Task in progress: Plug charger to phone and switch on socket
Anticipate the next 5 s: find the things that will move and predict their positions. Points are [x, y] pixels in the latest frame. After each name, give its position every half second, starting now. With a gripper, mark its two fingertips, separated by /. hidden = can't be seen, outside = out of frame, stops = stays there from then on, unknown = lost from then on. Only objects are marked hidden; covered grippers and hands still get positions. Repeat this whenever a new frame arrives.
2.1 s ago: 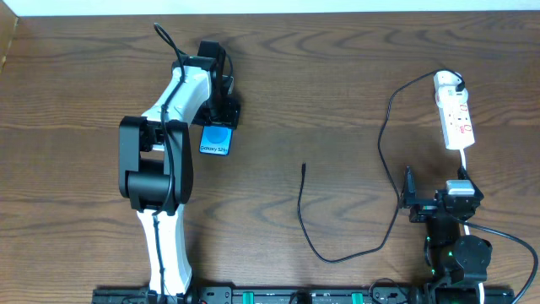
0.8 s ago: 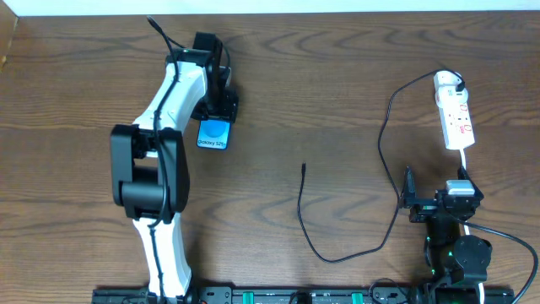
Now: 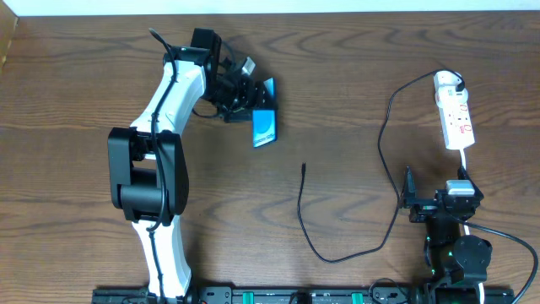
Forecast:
blue-screen Galaxy phone: [264, 112] [273, 109] [282, 106] [287, 103] [288, 101] [288, 101] [288, 101] [289, 99] [289, 98] [289, 98] [287, 102]
robot's left gripper: [256, 114]/[275, 107] [274, 116]/[287, 93] [280, 116]/[289, 87] [283, 115]/[290, 85] stops

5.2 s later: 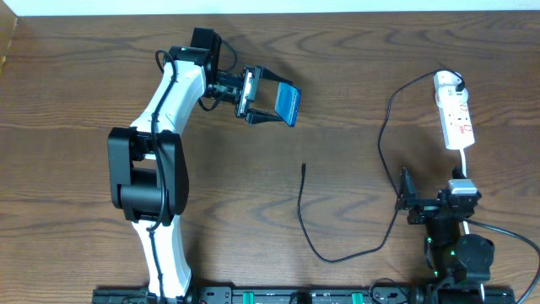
blue-screen Galaxy phone: [287, 104] [279, 109] [270, 114] [277, 121] [277, 117] [284, 118] [294, 123] [303, 127] [301, 126] [300, 131] [311, 118]
robot's left gripper: [282, 115]/[290, 86] [276, 119]/[286, 91] [264, 125]/[277, 100] [271, 133]/[285, 108] [270, 129]/[284, 104] [279, 126]/[294, 100] [289, 132]/[305, 106] [298, 134]/[314, 108] [298, 134]/[313, 108] [302, 127]/[311, 110] [294, 127]/[315, 97]
robot's right gripper: [404, 171]/[451, 169] [398, 135]/[442, 131] [369, 91]/[392, 96] [337, 103]/[353, 113] [311, 117]/[329, 129] [296, 123]/[316, 131] [298, 124]/[313, 129] [300, 124]/[312, 128] [304, 125]/[309, 127] [307, 128]/[307, 128] [319, 121]/[319, 121]

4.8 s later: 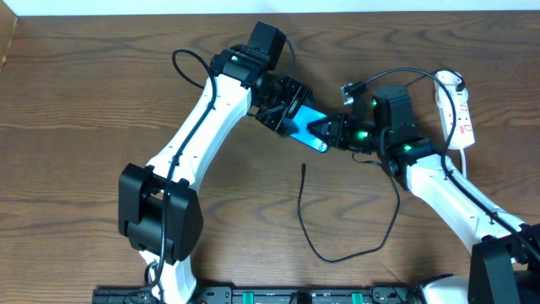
blue-screen Galaxy phone: [305, 126] [324, 101] [331, 75] [325, 64] [319, 64] [316, 64] [314, 64] [316, 64] [285, 57] [232, 70] [208, 84]
robot's left gripper: [300, 128]/[315, 104] [292, 99]/[319, 67] [298, 77]/[325, 45] [306, 65]/[326, 27] [299, 60]/[318, 21] [295, 54]/[310, 22] [301, 42]/[304, 35] [302, 40]/[303, 38] [274, 26]/[275, 25] [240, 49]/[241, 48] [211, 57]/[212, 56]
robot's right gripper: [309, 127]/[309, 127] [336, 106]/[336, 106] [337, 69]/[337, 69] [327, 64]/[327, 64] [316, 69]/[316, 69] [316, 66]/[316, 66] [316, 66]/[316, 66] [319, 59]/[312, 74] [316, 60]/[307, 91] [307, 81]/[309, 95] [304, 92]/[320, 114]

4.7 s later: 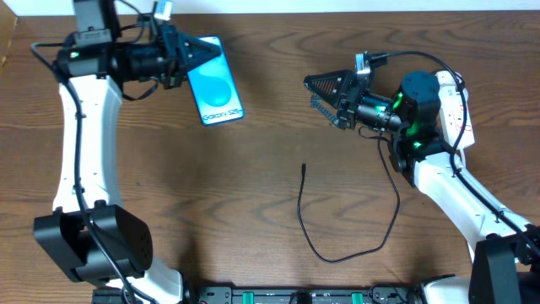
blue-screen Galaxy phone: [214, 80] [204, 87] [204, 87] [204, 88] [204, 88] [204, 88] [204, 88] [204, 88] [205, 82] [203, 60] [201, 42]
black charger cable: [373, 175] [373, 175] [373, 175] [373, 175] [373, 175] [373, 175] [373, 175] [367, 173] [353, 167] [343, 159] [340, 149]
robot's left gripper: [221, 52]/[221, 51] [210, 57]/[211, 56] [210, 57]/[210, 57] [210, 58]/[210, 57] [210, 58]/[210, 57] [210, 58]/[210, 57] [210, 58]/[210, 57] [210, 58]/[210, 57] [211, 52]/[212, 51] [210, 29]/[211, 28] [206, 4]/[206, 4]
robot's right gripper: [306, 82]/[311, 100] [298, 108]/[325, 127] [289, 156]/[328, 161] [287, 176]/[322, 179] [290, 179]/[321, 182] [294, 176]/[311, 177] [298, 176]/[303, 176] [291, 180]/[291, 180] [241, 164]/[241, 164] [233, 153]/[233, 153] [239, 132]/[239, 132]

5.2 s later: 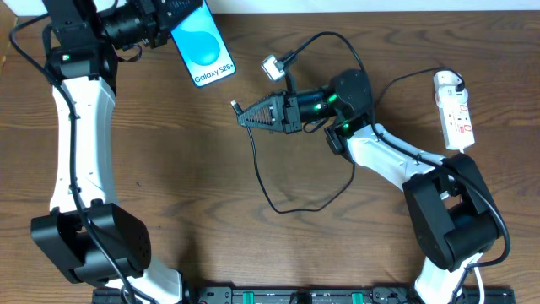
blue-screen Galaxy phone: [201, 37] [206, 37] [212, 37] [216, 37] [217, 39] [220, 39] [218, 37] [209, 34] [210, 35] [215, 40] [215, 39]
robot's left gripper: [205, 3]/[205, 2] outside outside [225, 3]/[225, 2] [225, 4]/[226, 3] [229, 4]/[229, 3] [229, 2]/[229, 2] [223, 0]/outside outside [221, 7]/[222, 6] [220, 5]/[220, 4]
robot's right gripper: [240, 121]/[240, 121] [241, 106]/[241, 106] stops

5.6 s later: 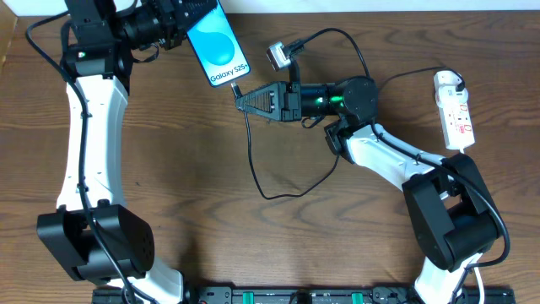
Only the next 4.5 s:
blue-screen Galaxy phone: [215, 39] [215, 40] [217, 41] [218, 45] [218, 48] [208, 51] [220, 73] [256, 98] [286, 116] [294, 121]
black charger cable: [335, 135] [335, 135] [334, 134] [333, 136] [333, 137] [331, 140] [335, 148] [340, 156] [344, 161] [346, 161]
robot's left gripper: [219, 4]/[220, 4] [220, 5]/[220, 4] [225, 6]/[226, 6] [226, 9]/[226, 9] [227, 13]/[228, 12] [214, 19]/[214, 19] [226, 41]/[226, 40] [269, 74]/[271, 74] [303, 95]/[304, 94] [301, 109]/[302, 109]
robot's right gripper: [239, 104]/[239, 104] [239, 104]/[239, 104] [237, 104]/[237, 104] [236, 105]/[236, 105] [234, 100]/[233, 101] [256, 73]/[251, 82] [278, 73]/[286, 93] [296, 98]/[319, 118] [347, 99]/[381, 120] [358, 112]/[395, 133]

